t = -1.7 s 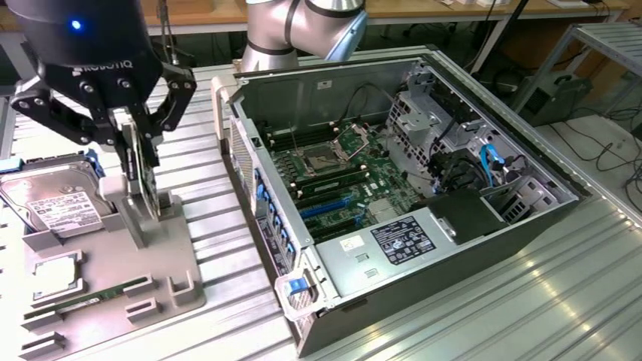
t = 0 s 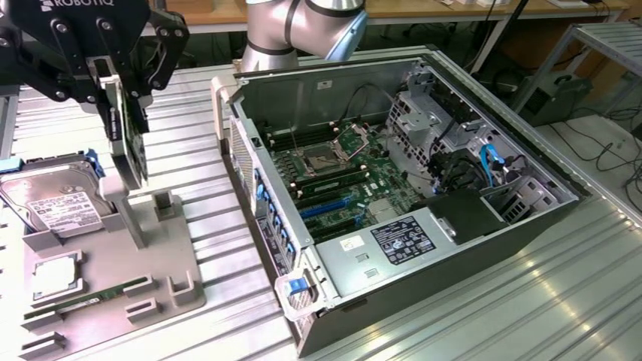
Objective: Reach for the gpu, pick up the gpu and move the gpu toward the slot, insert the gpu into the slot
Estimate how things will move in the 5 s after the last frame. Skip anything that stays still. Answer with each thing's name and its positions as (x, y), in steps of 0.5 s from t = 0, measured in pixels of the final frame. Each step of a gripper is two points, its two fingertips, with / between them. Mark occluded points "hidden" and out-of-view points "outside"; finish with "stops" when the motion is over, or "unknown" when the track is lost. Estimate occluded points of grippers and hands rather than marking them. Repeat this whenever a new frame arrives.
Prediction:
black graphics card: (125, 130) (128, 130) (131, 129) (134, 128) (137, 128) (140, 127) (144, 127) (147, 126) (150, 125) (154, 124) (157, 124)
gripper: (141, 129)/(120, 132) (141, 129)/(120, 132) (144, 128)/(122, 132) (148, 127)/(128, 131) (152, 127)/(131, 130) (155, 126)/(134, 130) (158, 126)/(137, 129) (160, 125)/(140, 129) (163, 125)/(143, 128) (166, 125)/(146, 128) (170, 124)/(150, 127)

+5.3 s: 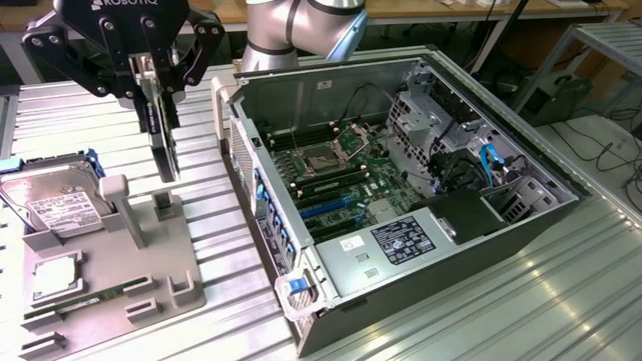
black graphics card: (159, 123) (162, 123) (165, 122) (167, 121) (169, 121) (171, 121) (173, 120) (175, 120) (176, 119) stops
gripper: (172, 124)/(152, 127) (174, 123)/(154, 126) (177, 123)/(157, 126) (178, 123)/(159, 126) (180, 122)/(160, 125) (182, 122)/(162, 125) (184, 122)/(164, 125) (185, 121)/(166, 124) stops

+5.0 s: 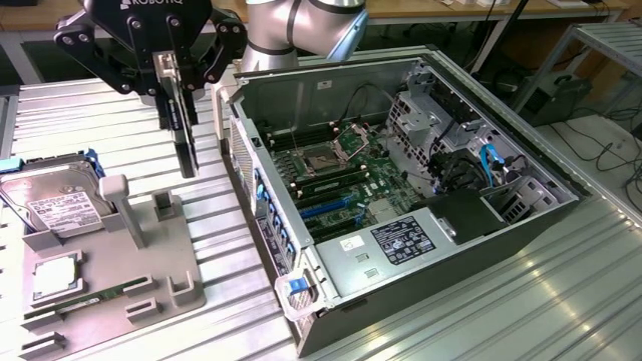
black graphics card: (180, 118) (181, 118) (183, 118) (185, 117) (187, 117) (190, 117) (192, 116) (197, 115) (202, 114) (206, 114) (210, 113)
gripper: (190, 121)/(170, 124) (191, 120)/(172, 123) (192, 120)/(173, 123) (194, 120)/(175, 123) (196, 119)/(177, 123) (199, 119)/(180, 122) (201, 119)/(182, 122) (205, 118)/(186, 121) (209, 117)/(191, 120) (213, 117)/(195, 120) (217, 116)/(198, 119)

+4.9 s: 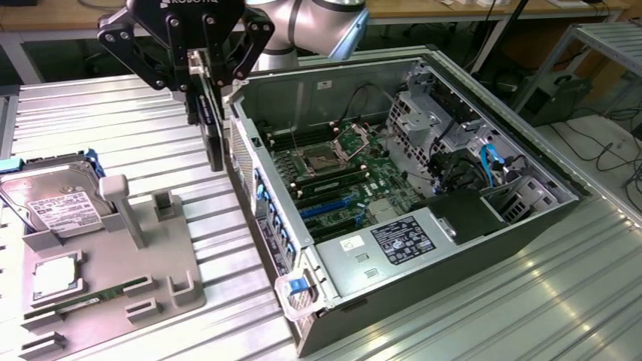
black graphics card: (209, 113) (213, 113) (217, 111) (220, 111) (222, 111) (224, 110) (227, 110) (229, 110) (231, 109) stops
gripper: (216, 116)/(198, 119) (220, 116)/(202, 118) (223, 115)/(205, 118) (226, 115)/(208, 117) (228, 114)/(210, 117) (230, 114)/(213, 117) (232, 113)/(215, 116) (234, 113)/(216, 116) (236, 113)/(218, 116) stops

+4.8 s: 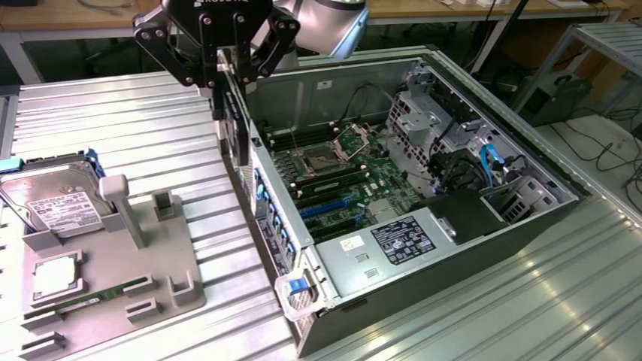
black graphics card: (235, 108) (237, 108) (239, 108) (241, 107) (244, 107) (249, 107) (253, 106) (257, 106) (265, 104) (276, 103) (287, 101)
gripper: (239, 112)/(221, 115) (241, 112)/(224, 115) (243, 112)/(226, 114) (245, 111)/(228, 114) (248, 111)/(231, 114) (252, 110)/(235, 113) (255, 110)/(239, 112) (260, 109)/(243, 112) (265, 108)/(249, 111) (271, 107)/(255, 110) (285, 105)/(270, 108)

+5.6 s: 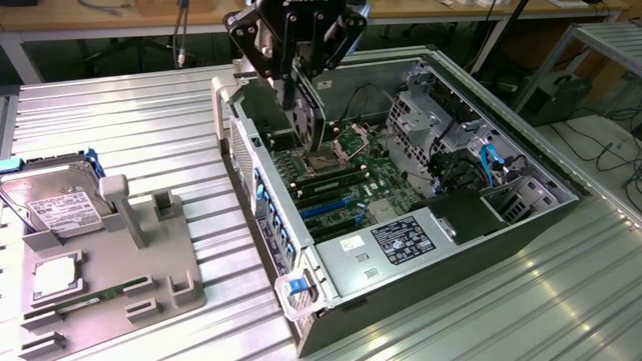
black graphics card: (303, 98) (322, 96) (339, 94) (353, 92) (367, 90) (380, 88) (393, 86) (406, 85) (411, 84) stops
gripper: (302, 103)/(287, 106) (321, 100)/(307, 103) (333, 99)/(319, 102) (346, 98)/(333, 100) (360, 96)/(347, 98) (375, 94)/(363, 96) (388, 93)/(377, 95) (402, 91)/(391, 93) stops

